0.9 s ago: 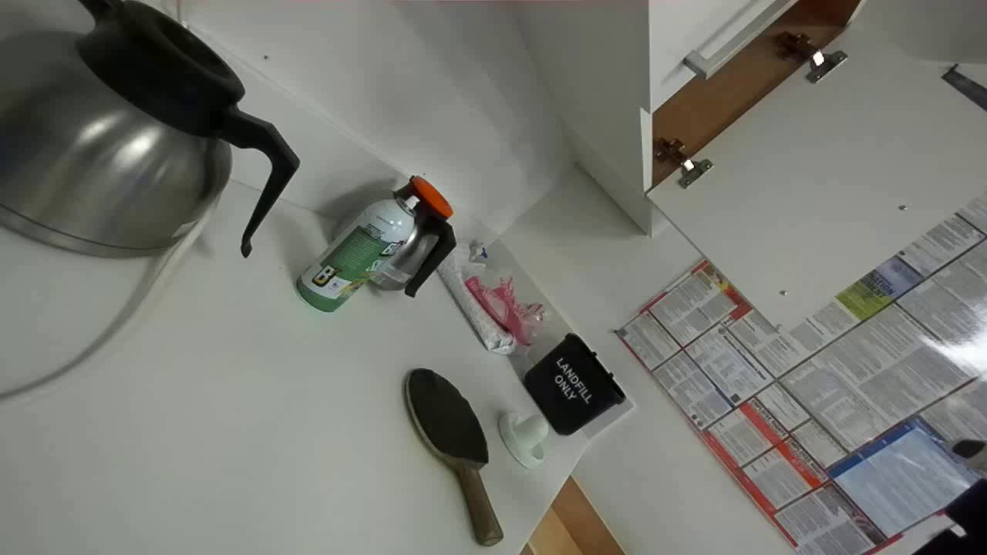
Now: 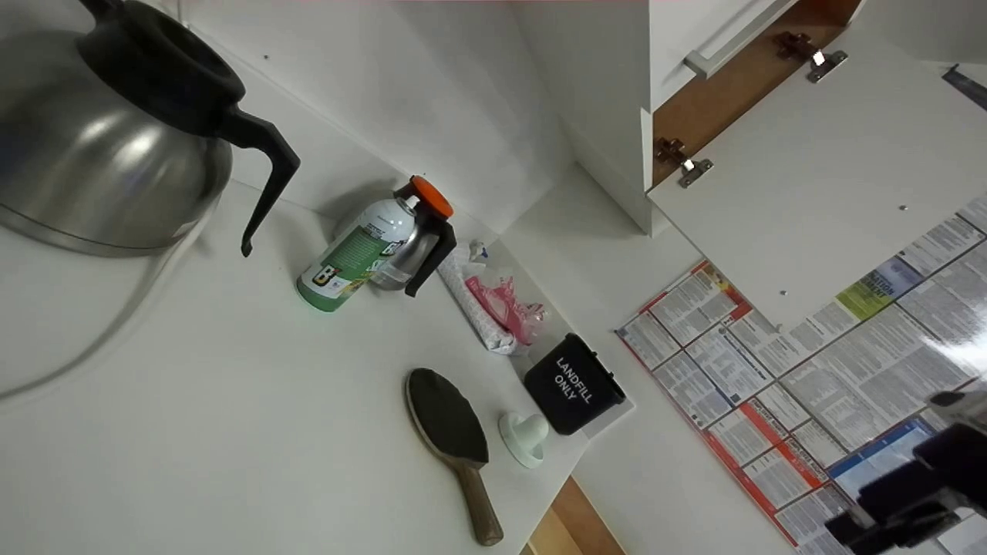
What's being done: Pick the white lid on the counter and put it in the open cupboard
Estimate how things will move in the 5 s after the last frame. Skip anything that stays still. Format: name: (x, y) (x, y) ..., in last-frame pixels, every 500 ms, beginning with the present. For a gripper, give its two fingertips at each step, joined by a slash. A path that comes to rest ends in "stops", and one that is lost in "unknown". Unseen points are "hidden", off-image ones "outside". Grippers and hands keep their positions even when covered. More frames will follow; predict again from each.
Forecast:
white lid with knob: (524, 438) (524, 438) (524, 438) (524, 438) (524, 438) (524, 437) (523, 437) (523, 436) (580, 406) (651, 369) (717, 332)
gripper: (850, 549)/(832, 535) (701, 439)/(669, 405) (619, 457)/(578, 422) (614, 458)/(574, 422) (571, 438)/(537, 399) (554, 436)/(522, 396) (550, 440)/(519, 400) (538, 440)/(521, 419) (548, 435)/(532, 414) (636, 399)/(620, 376) (738, 335)/(724, 309)

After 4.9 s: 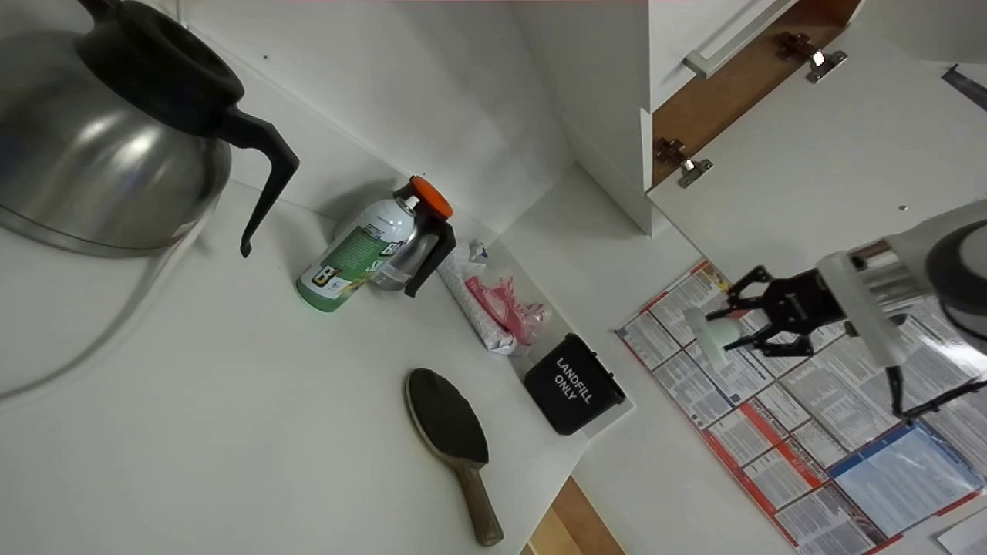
white lid with knob: (713, 336) (744, 303) (775, 271) (801, 217) (796, 153) (754, 117) (720, 107) (695, 110) (671, 114) (652, 111) (649, 109)
gripper: (724, 344)/(709, 318) (802, 281)/(792, 251) (797, 284)/(786, 254) (812, 231)/(807, 199) (804, 166)/(802, 132) (759, 125)/(757, 90) (717, 112)/(712, 79) (695, 110)/(689, 78) (681, 109)/(674, 79) (692, 112)/(680, 53) (720, 113)/(708, 53)

